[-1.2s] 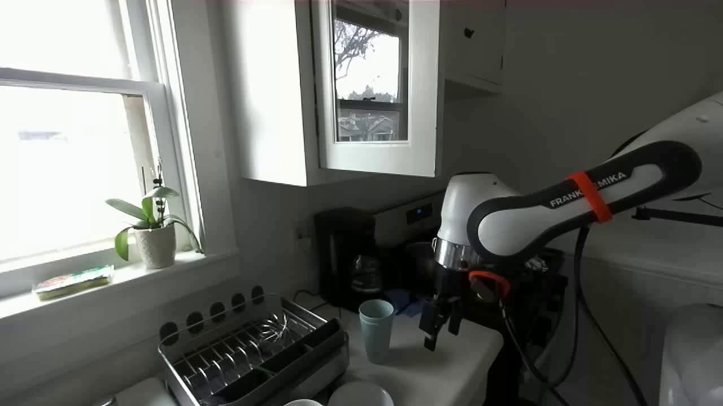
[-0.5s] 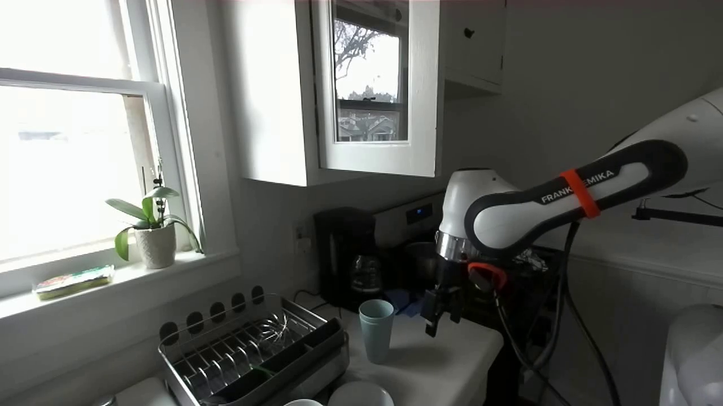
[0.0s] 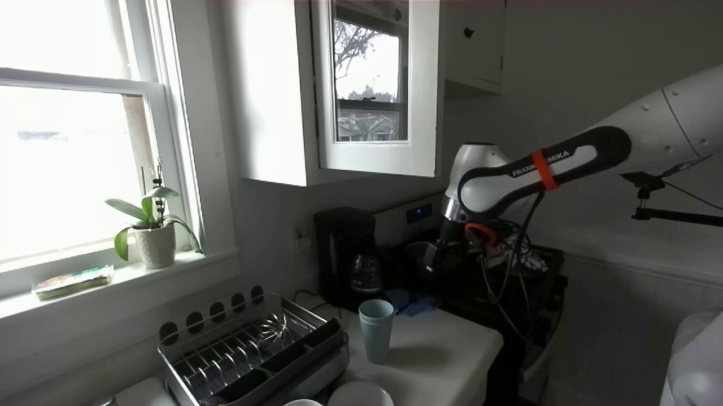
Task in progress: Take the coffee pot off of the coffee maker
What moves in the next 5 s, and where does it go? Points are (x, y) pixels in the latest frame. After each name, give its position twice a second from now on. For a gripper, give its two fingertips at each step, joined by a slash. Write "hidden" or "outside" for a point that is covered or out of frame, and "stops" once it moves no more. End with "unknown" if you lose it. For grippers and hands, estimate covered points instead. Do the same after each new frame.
glass coffee pot with black handle: (371, 274) (371, 274) (371, 274) (371, 274) (371, 274) (371, 274) (371, 274) (371, 274) (375, 276) (380, 279) (385, 282)
gripper: (451, 268)/(431, 277) (431, 255)/(415, 264) (427, 256)/(410, 265) (422, 257)/(406, 266) (400, 258)/(387, 267) (390, 262)/(382, 268) (390, 263)/(386, 266) (391, 263)/(387, 266) (396, 269)/(392, 272) (403, 275)/(399, 278) (407, 278)/(404, 281)

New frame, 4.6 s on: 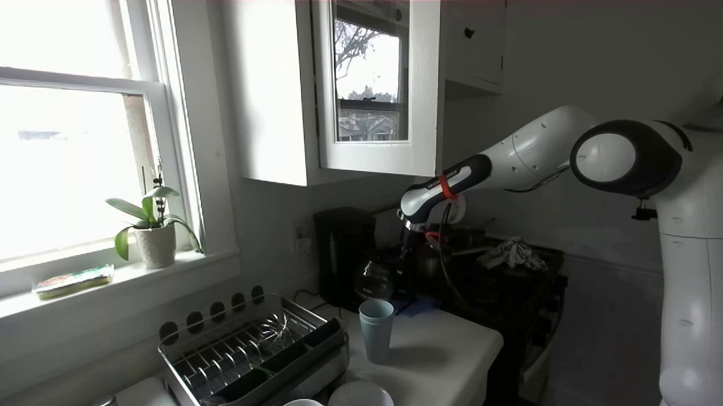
glass coffee pot with black handle: (381, 280) (386, 283) (390, 285) (395, 289) (402, 294) (407, 299) (412, 304) (417, 309) (423, 313) stops
gripper: (403, 276)/(400, 279) (408, 278)/(404, 282) (411, 280)/(408, 283) (417, 286)/(414, 289) (423, 290)/(420, 293) (428, 293)/(425, 297) (434, 297)/(431, 302) (439, 300)/(437, 305) (451, 304)/(449, 309) (455, 299)/(451, 309) (449, 270)/(442, 281)

